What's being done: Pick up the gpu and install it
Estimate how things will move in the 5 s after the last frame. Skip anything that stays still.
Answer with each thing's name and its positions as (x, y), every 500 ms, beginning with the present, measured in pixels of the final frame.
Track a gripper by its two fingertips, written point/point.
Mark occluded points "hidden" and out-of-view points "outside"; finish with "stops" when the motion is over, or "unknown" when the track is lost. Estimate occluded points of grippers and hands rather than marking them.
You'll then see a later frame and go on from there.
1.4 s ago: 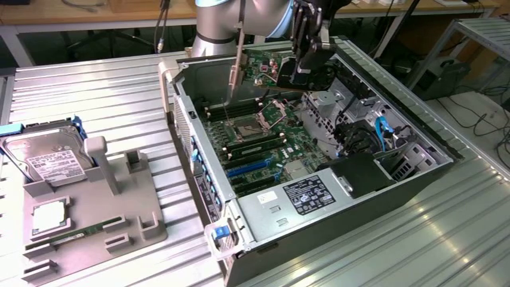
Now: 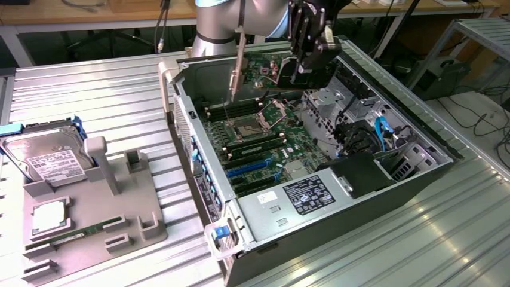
green graphics card with black fan: (284, 71) (284, 71) (283, 72) (283, 73) (279, 89) (272, 115) (271, 118) (271, 120) stops
gripper: (294, 75)/(297, 82) (294, 75)/(298, 81) (293, 75)/(298, 81) (293, 75)/(298, 81) (289, 89)/(295, 95) (282, 111)/(287, 118) (281, 115)/(286, 122) stops

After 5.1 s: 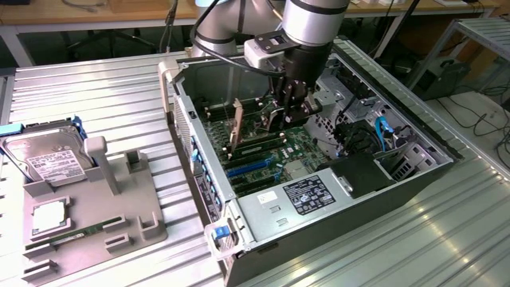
green graphics card with black fan: (269, 124) (267, 128) (265, 132) (264, 134) (263, 136) (262, 138) (262, 139) (261, 141) (261, 143) stops
gripper: (280, 119)/(285, 126) (279, 122)/(283, 129) (277, 125)/(282, 132) (277, 129)/(281, 135) (276, 130)/(280, 136) (276, 131)/(280, 138) (275, 133)/(279, 140) (275, 135)/(279, 141) (274, 137)/(278, 143) (273, 139)/(277, 146) (272, 141)/(275, 147)

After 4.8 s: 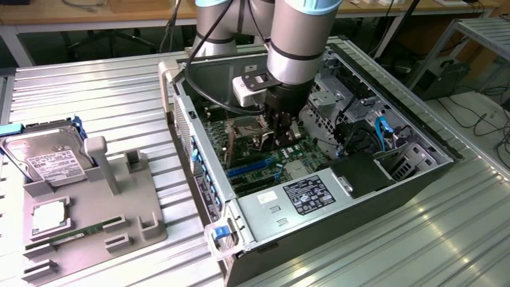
green graphics card with black fan: (260, 145) (257, 146) (256, 148) (254, 150) (252, 151) (250, 153) (248, 155) (248, 157) (246, 158) (245, 160) (243, 161)
gripper: (272, 141)/(276, 147) (270, 141)/(274, 148) (268, 143)/(272, 150) (267, 146)/(271, 152) (265, 147)/(269, 153) (262, 148)/(266, 154) (260, 148)/(264, 155) (261, 150)/(265, 157) (261, 152)/(264, 159) (257, 154)/(261, 161) (255, 155)/(258, 162)

